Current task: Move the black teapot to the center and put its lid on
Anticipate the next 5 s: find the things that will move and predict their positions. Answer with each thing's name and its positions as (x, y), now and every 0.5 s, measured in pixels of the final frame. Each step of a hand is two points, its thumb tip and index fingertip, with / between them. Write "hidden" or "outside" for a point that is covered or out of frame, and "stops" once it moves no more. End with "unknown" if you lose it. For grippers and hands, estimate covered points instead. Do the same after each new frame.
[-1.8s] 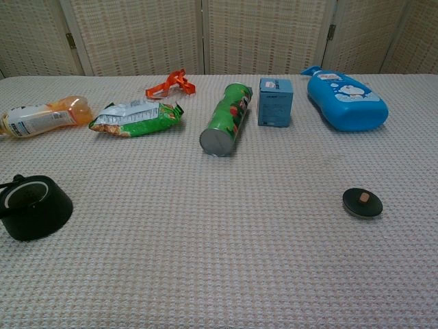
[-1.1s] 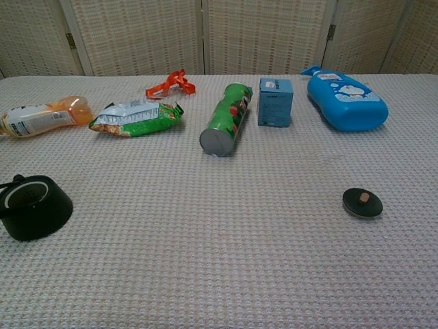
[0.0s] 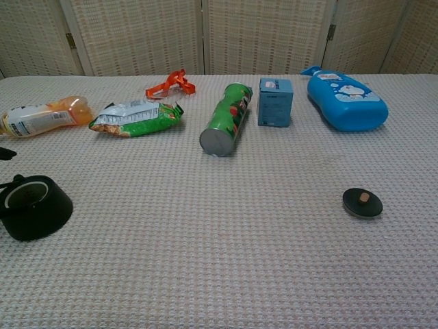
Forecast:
black teapot: (34, 207) (35, 206) (36, 206) (36, 206) (88, 192) (152, 184) (201, 176) (231, 173) (236, 180) (232, 184) (228, 185)
left robot hand: (0, 199)/(10, 158) (0, 195)/(9, 159) (12, 181)/(9, 165) (18, 171)/(7, 163) (70, 148)/(61, 138) (138, 134)/(132, 118) (198, 128)/(191, 114) (234, 128)/(228, 117) (238, 144)/(240, 128) (223, 163)/(251, 125) (183, 174)/(239, 118)

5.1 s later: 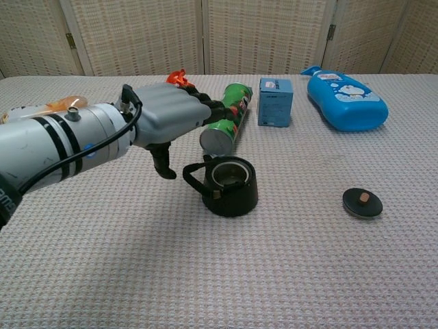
black lid with wooden knob: (362, 203) (362, 203) (362, 203) (362, 203) (362, 203) (362, 203) (362, 203) (350, 196) (298, 169) (255, 158) (229, 162)
left robot hand: (174, 176)/(235, 117) (121, 135)/(166, 66) (0, 110)/(6, 42) outside outside outside outside outside outside outside outside
right robot hand: outside outside outside (437, 180)/(387, 123) (410, 205)/(354, 149) (385, 221)/(338, 178) (378, 222)/(340, 188) (362, 212)/(330, 184) (310, 184)/(278, 157) (266, 172)/(236, 149) (241, 175)/(209, 154)

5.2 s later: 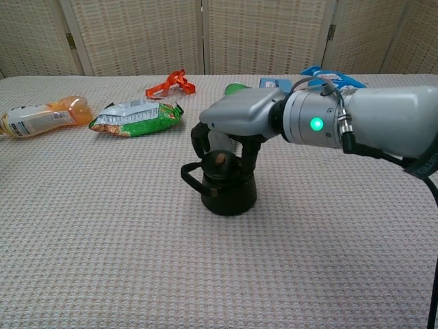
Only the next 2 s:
right robot hand: (234, 178)/(201, 156) (237, 174)/(194, 145) (241, 175)/(199, 150) (265, 162)/(225, 135) (298, 132)/(261, 101)

